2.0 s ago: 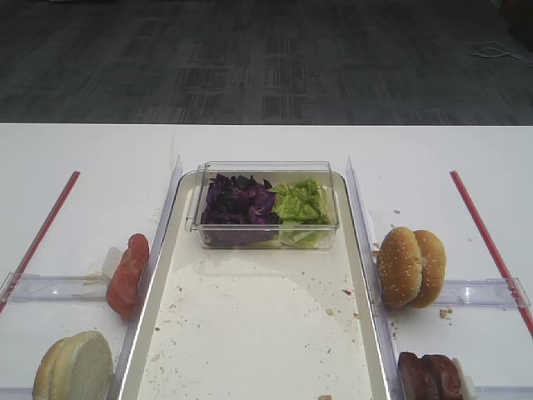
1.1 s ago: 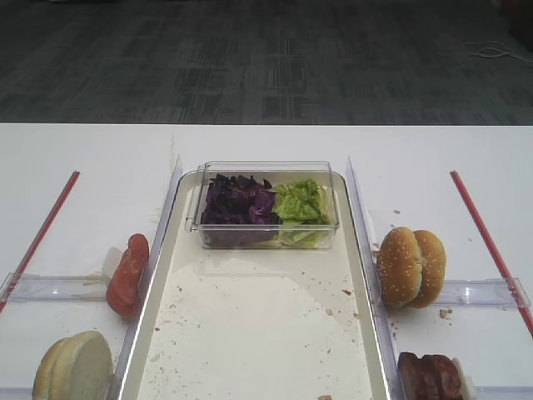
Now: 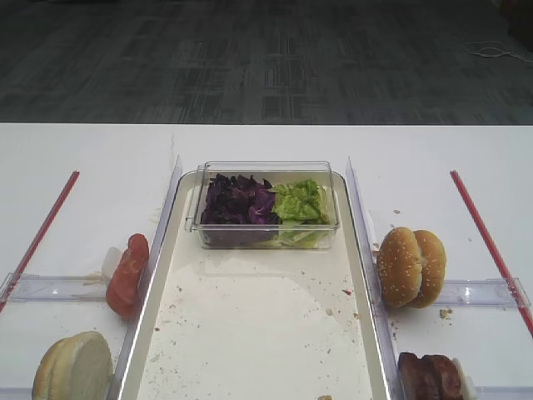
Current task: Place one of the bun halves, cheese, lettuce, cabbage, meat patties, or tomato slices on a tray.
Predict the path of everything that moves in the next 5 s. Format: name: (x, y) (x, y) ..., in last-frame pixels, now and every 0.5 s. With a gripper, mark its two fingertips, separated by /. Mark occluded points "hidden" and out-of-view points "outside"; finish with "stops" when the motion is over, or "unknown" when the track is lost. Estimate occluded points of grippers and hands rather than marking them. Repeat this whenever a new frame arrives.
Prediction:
plain bun half: (82, 370) (82, 370) (82, 370) (82, 370) (82, 370) (82, 370) (82, 370) (83, 370) (85, 369) (90, 360) (128, 329)
robot's left gripper: outside outside outside outside (35, 349)/(69, 350) (59, 360)/(93, 359) (75, 382)/(109, 383) (72, 379)/(106, 380) (83, 376)/(102, 376) (88, 374)/(98, 375) (110, 321)/(120, 321)

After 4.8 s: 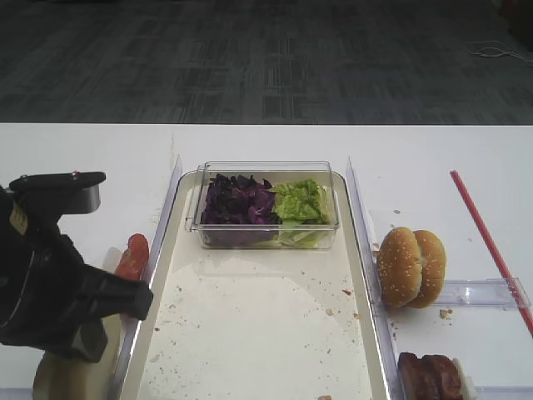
plain bun half: (94, 349) (164, 306) (235, 263) (267, 243) (258, 267) (263, 301) (263, 318) (260, 320) (266, 326) stops
robot's left gripper: (98, 354)/(108, 354) (128, 294)/(138, 295) (210, 259)/(218, 258) (291, 212)/(299, 209) (246, 262)/(252, 260) (259, 309)/(265, 307) (254, 313)/(261, 310) (241, 319)/(274, 303) (232, 306)/(265, 288) (235, 276)/(268, 258) (231, 236)/(266, 215)

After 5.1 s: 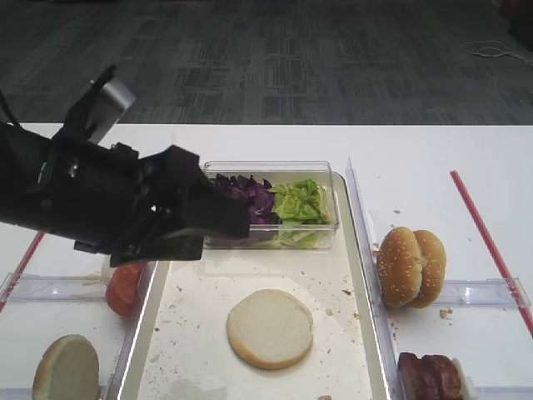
robot's left gripper: (217, 253)/(254, 235) (144, 298)/(187, 294) (79, 310)/(125, 315) (38, 292)/(85, 302) outside outside outside outside outside stops

